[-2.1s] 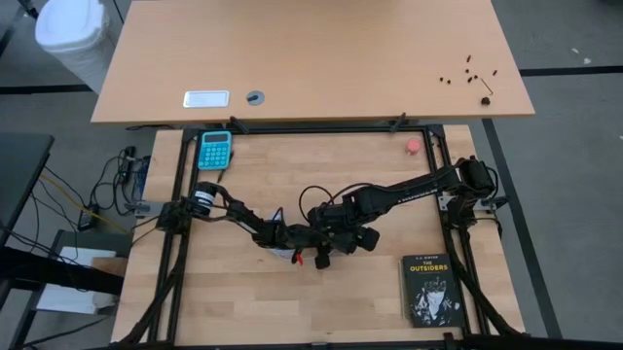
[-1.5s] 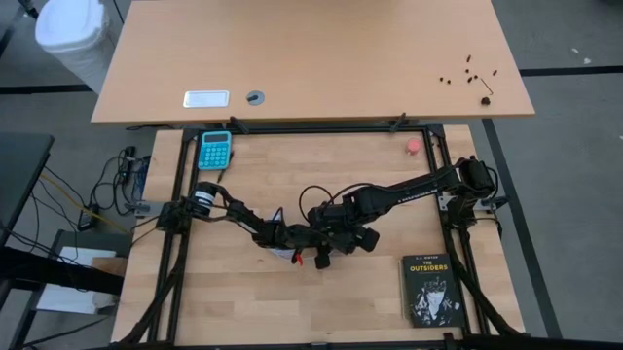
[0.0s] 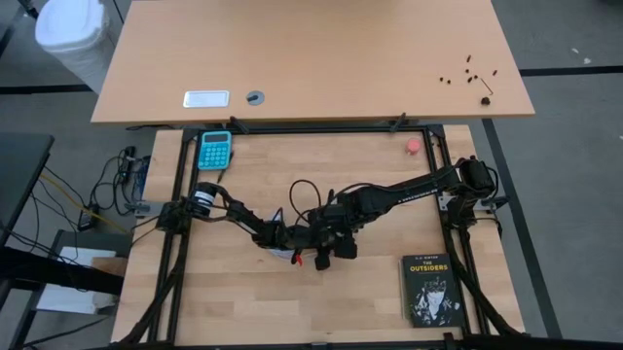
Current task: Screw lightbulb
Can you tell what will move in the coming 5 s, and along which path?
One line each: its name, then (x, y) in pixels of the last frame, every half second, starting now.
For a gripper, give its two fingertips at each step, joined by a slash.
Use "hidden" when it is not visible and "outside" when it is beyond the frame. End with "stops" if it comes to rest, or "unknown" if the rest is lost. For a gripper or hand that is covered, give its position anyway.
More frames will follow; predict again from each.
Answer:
robot's right gripper: (338, 243)/(339, 226) (336, 243)/(340, 227) (336, 243)/(340, 227) (336, 242)/(341, 227) (337, 242)/(345, 227) (337, 244)/(340, 223) (339, 245)/(338, 223) (343, 246)/(341, 224) (351, 247)/(339, 228) (358, 243)/(338, 235) (358, 240)/(338, 239)

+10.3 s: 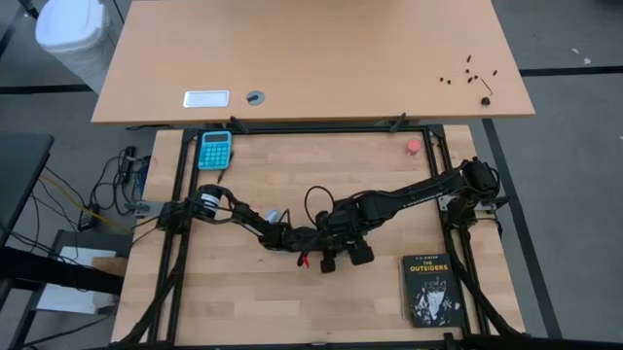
robot's right gripper: (350, 249)/(345, 232) (349, 250)/(346, 233) (347, 249)/(340, 228) (347, 245)/(341, 222) (363, 235)/(364, 212) (360, 246)/(363, 226) (354, 244)/(355, 224) (345, 246)/(344, 225) (351, 249)/(348, 229) (356, 256)/(353, 236) (362, 255)/(362, 234)

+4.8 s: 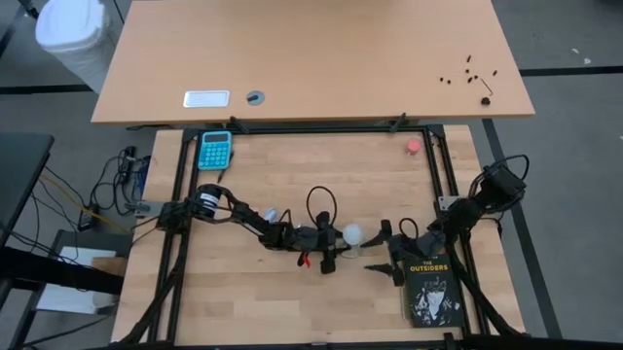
robot's right gripper: (363, 265)/(359, 245) (355, 249)/(356, 229) (351, 247)/(347, 226) (343, 245)/(339, 226) (342, 241)/(340, 229) (340, 237)/(341, 225) (336, 233)/(341, 222) (336, 240)/(341, 225) (346, 246)/(351, 223) (360, 246)/(363, 223) (370, 242)/(372, 219)

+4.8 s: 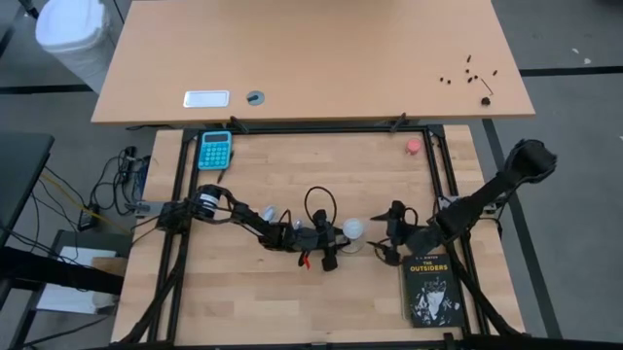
robot's left gripper: (346, 232)/(348, 243) (347, 235)/(349, 245) (348, 240)/(349, 251) (348, 243)/(348, 254) (348, 249)/(347, 260) (348, 251)/(346, 262) (349, 249)/(348, 261) (351, 249)/(349, 263) (350, 251)/(348, 265) (355, 248)/(353, 263) (357, 248)/(356, 258)
robot's right gripper: (366, 242)/(370, 219) (373, 244)/(373, 220) (365, 244)/(359, 220) (360, 250)/(349, 228) (363, 261)/(345, 244) (360, 262)/(339, 249) stops

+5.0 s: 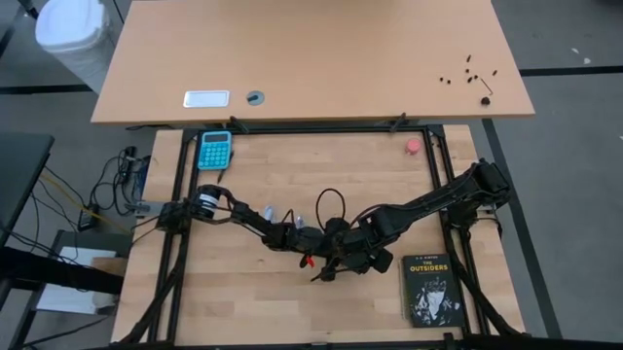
robot's right gripper: (358, 258)/(342, 248) (360, 256)/(346, 245) (357, 261)/(347, 246) (351, 263)/(345, 245) (351, 263)/(342, 241) (354, 261)/(346, 239) (355, 257)/(349, 235) (352, 255)/(348, 236) (358, 259)/(349, 241) (363, 256)/(347, 248) (361, 246)/(342, 240)

